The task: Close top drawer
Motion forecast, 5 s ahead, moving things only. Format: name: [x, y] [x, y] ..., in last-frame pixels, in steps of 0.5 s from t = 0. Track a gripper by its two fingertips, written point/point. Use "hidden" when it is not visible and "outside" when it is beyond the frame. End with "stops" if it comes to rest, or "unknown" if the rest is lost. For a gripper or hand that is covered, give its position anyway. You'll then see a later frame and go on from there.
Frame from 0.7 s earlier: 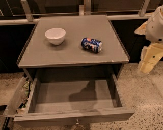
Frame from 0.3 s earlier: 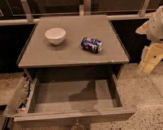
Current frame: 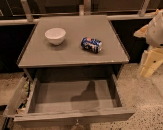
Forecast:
robot gripper with yellow fingers: [134, 35]/[141, 77] [129, 57]/[134, 84] [125, 86]/[126, 93] [124, 89]/[125, 94] [119, 94]/[120, 97] [109, 104]/[109, 107] [104, 111]/[104, 114] [101, 117]/[102, 120] [101, 119]/[101, 122] stops

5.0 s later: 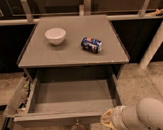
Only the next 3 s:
gray wooden top drawer: [75, 96] [75, 93] [75, 89] [74, 83] [75, 80] [75, 77] [75, 75]
robot gripper with yellow fingers: [101, 119]/[101, 122] [102, 112]/[104, 126] [102, 105]/[106, 129] [96, 100]/[95, 112] [97, 96]/[96, 99] [98, 91]/[98, 93] [99, 89]/[99, 91]

